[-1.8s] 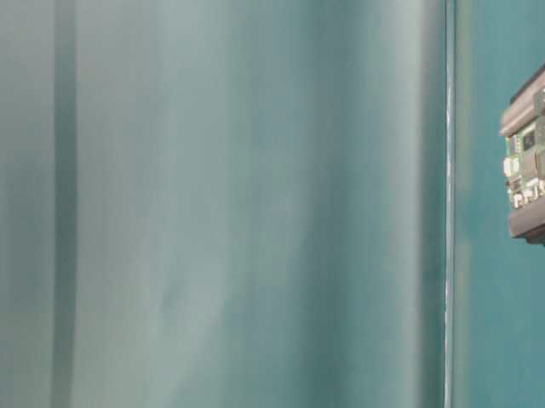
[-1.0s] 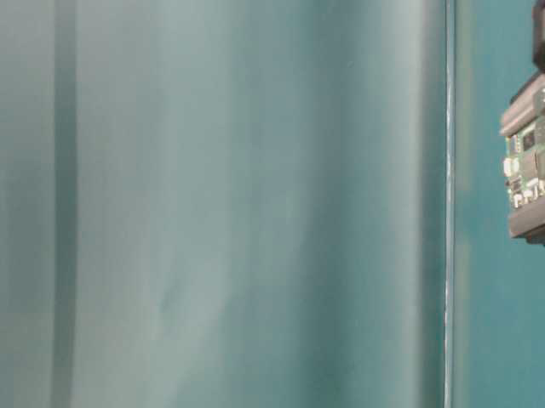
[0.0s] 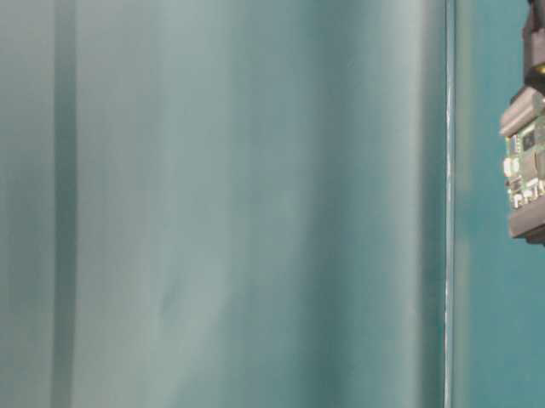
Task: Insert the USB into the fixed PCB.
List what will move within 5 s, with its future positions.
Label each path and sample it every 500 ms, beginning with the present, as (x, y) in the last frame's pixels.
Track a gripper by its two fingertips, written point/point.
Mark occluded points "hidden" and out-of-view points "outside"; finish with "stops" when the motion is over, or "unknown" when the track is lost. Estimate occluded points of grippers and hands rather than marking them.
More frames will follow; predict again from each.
right gripper: outside outside outside outside outside outside outside outside (490, 53)/(508, 50) (518, 36)/(538, 31) (480, 39)/(500, 34)

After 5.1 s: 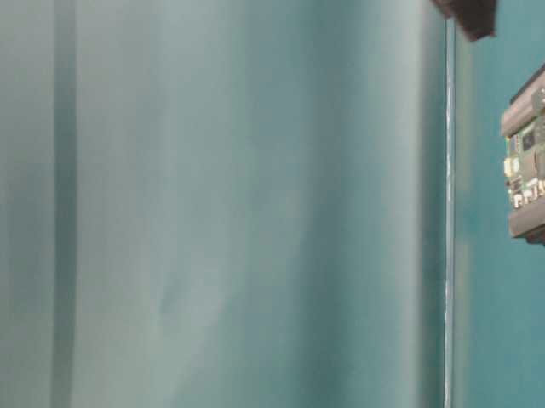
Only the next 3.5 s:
right gripper: (473, 40)/(492, 35) (418, 33)/(437, 26) (372, 20)/(399, 11) outside outside outside outside outside

